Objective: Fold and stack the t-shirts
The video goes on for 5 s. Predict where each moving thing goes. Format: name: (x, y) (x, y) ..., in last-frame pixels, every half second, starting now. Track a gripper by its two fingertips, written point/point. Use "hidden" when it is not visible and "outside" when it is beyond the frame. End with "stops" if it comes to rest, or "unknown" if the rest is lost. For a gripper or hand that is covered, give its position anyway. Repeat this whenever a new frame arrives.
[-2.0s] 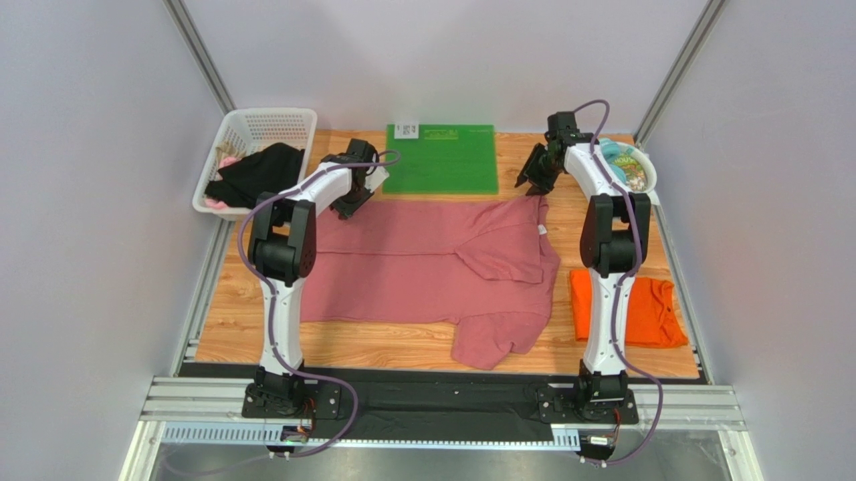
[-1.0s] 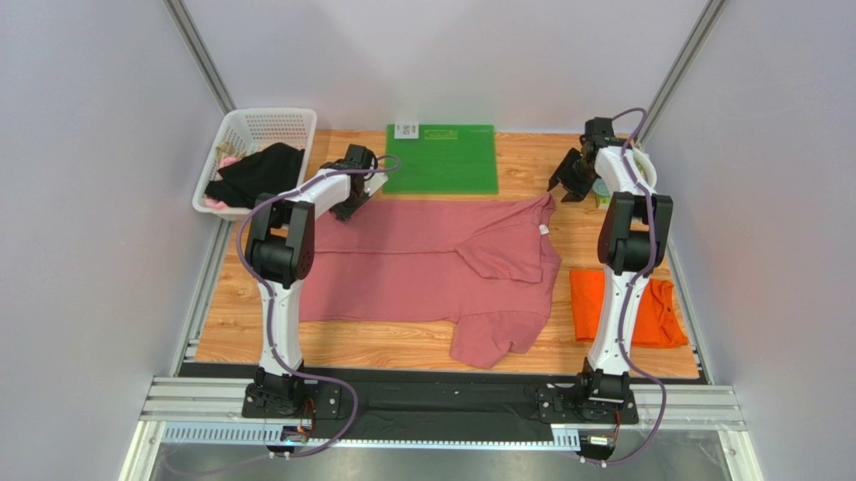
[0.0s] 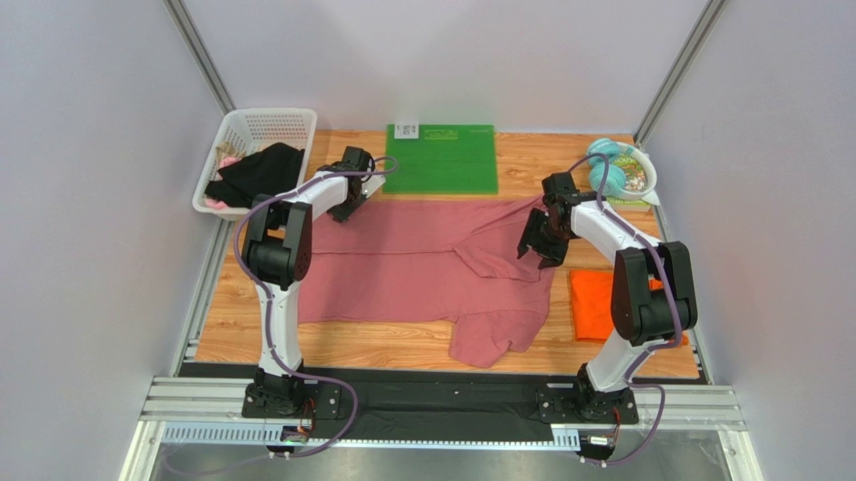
robot's right gripper: (520, 257)/(539, 266) (524, 271)/(543, 279) (533, 275)/(533, 275) (532, 279)/(545, 285) (491, 263)/(506, 265) (484, 282)/(497, 277) (480, 275)/(492, 269) (477, 277)/(487, 273) (484, 273)/(484, 273) (471, 270)/(471, 270) (464, 289)/(481, 284)

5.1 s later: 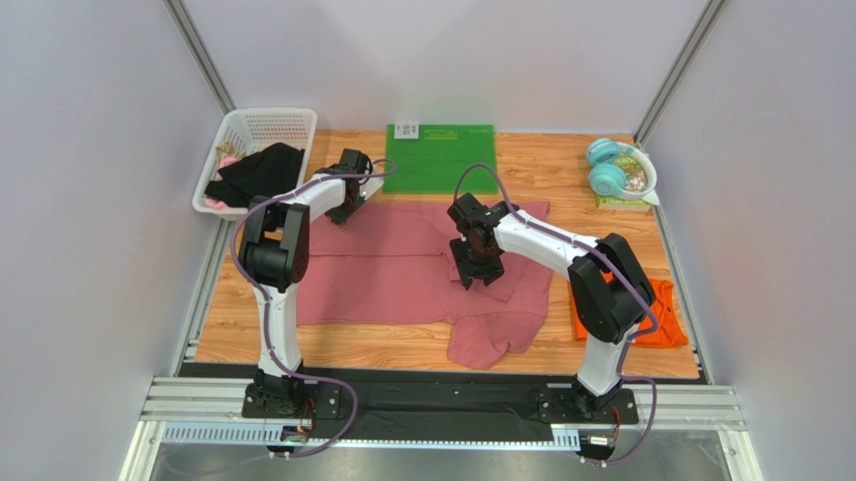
robot's right gripper: (469, 286)/(486, 282) (519, 250)/(535, 254) (499, 291)/(512, 297) (502, 296)/(507, 299) (507, 299)/(507, 299) (520, 301)/(520, 301) (526, 305)/(543, 309) (464, 265)/(479, 263) (459, 287)/(471, 282) (455, 279)/(465, 274) (449, 287)/(459, 283)

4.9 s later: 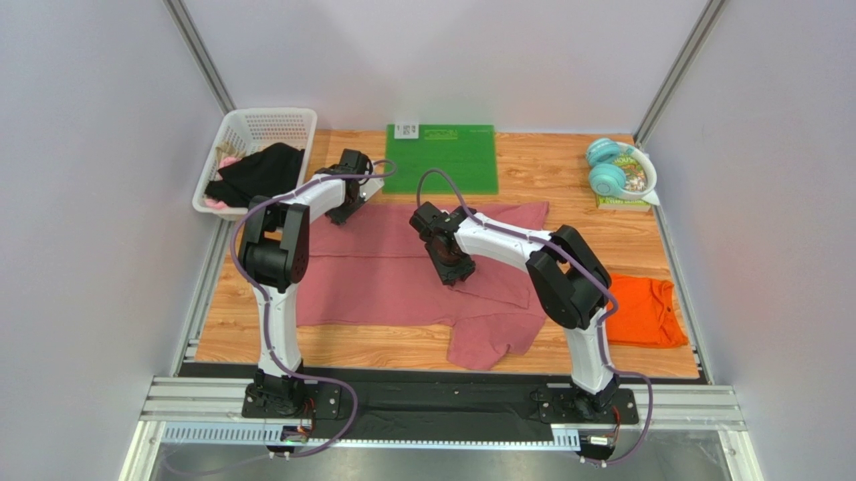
pink t-shirt: (432, 270) (431, 274) (431, 274) (429, 276) (432, 275) (445, 266) (451, 262) stops
robot's left gripper: (328, 216)/(333, 221) (328, 216)/(333, 221) (327, 216)/(333, 222) (326, 221)/(331, 226) (326, 220)/(331, 226) (334, 198)/(339, 203) (329, 196)/(335, 201) (342, 246)/(348, 251) (342, 233)/(348, 236) (340, 230)/(347, 233) (336, 218)/(342, 220)
robot's right gripper: (452, 284)/(462, 279) (449, 289)/(460, 284) (512, 213)/(523, 219) (500, 220)/(510, 226) (510, 216)/(520, 222) (525, 196)/(534, 203) (530, 197)/(540, 205) (521, 208)/(532, 215) (519, 214)/(531, 221) (520, 220)/(531, 227) (517, 220)/(527, 228)

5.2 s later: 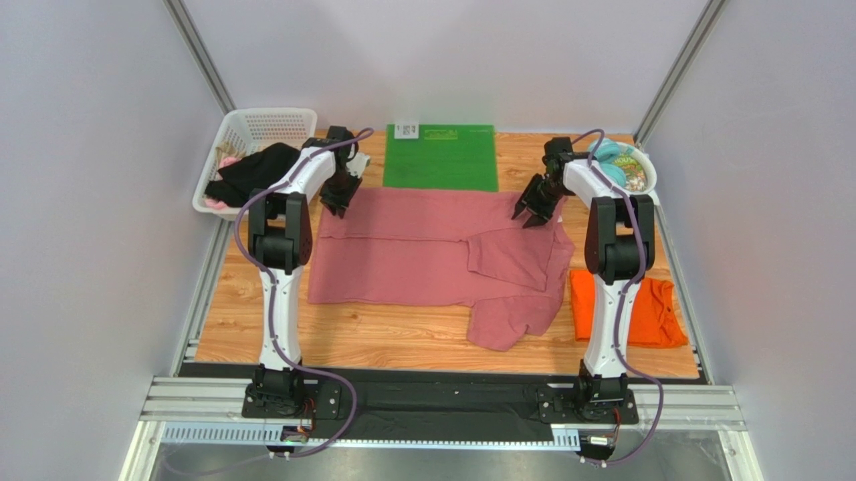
robot's left gripper: (336, 214)/(342, 217) (324, 212)/(333, 216) (304, 291)/(312, 297) (304, 290)/(313, 295) (308, 301)/(316, 305) stops
robot's right gripper: (515, 218)/(525, 226) (512, 206)/(527, 215) (523, 308)/(542, 315) (529, 324)/(547, 333) (529, 322)/(547, 331) (530, 323)/(551, 334) (540, 328)/(560, 339) (536, 329)/(549, 336) (532, 321)/(545, 328) (525, 308)/(539, 316) (524, 318)/(537, 325)

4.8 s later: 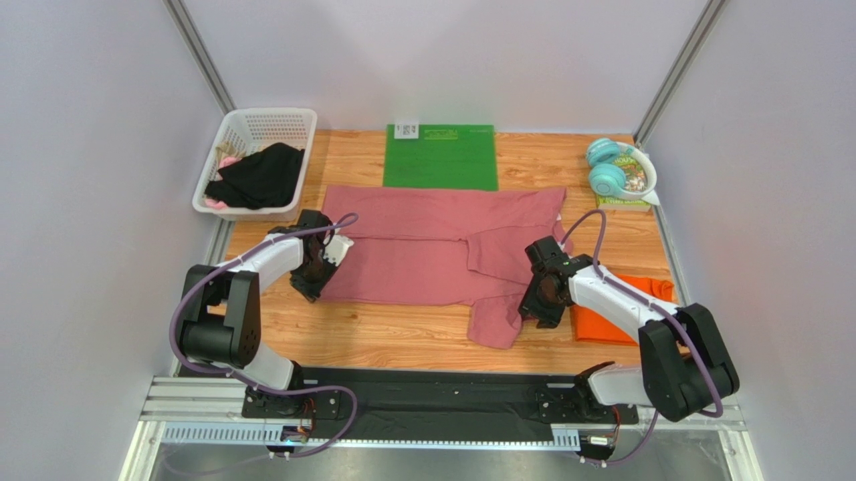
robot's right gripper: (524, 318)/(537, 325) (526, 318)/(526, 318) (535, 314)/(542, 318) (515, 345)/(526, 348) (504, 324)/(515, 326) (507, 294)/(519, 297) (518, 268)/(537, 274) (524, 312)/(542, 318) (522, 310)/(537, 315) (525, 319)/(539, 324) (529, 319)/(532, 320)

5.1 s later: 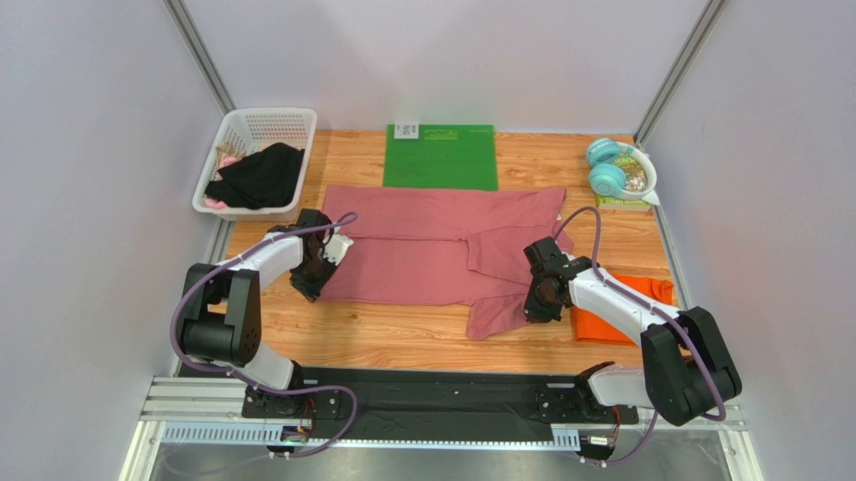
robot's left gripper: (313, 300)/(314, 300) (314, 301)/(314, 301) (310, 295)/(310, 295) (306, 300)/(306, 300) (302, 310)/(302, 310) (300, 278)/(300, 278) (303, 260)/(303, 260) (302, 253)/(302, 253) (303, 253)/(303, 253) (305, 240)/(305, 240) (305, 243)/(305, 243)
robot's right gripper: (531, 319)/(531, 319) (539, 314)/(539, 314) (547, 321)/(547, 321) (553, 331)/(553, 331) (556, 337)/(556, 337) (561, 303)/(561, 303) (565, 271)/(565, 271) (560, 244)/(560, 244) (555, 230)/(555, 230) (552, 210)/(552, 210) (546, 210)/(546, 210)

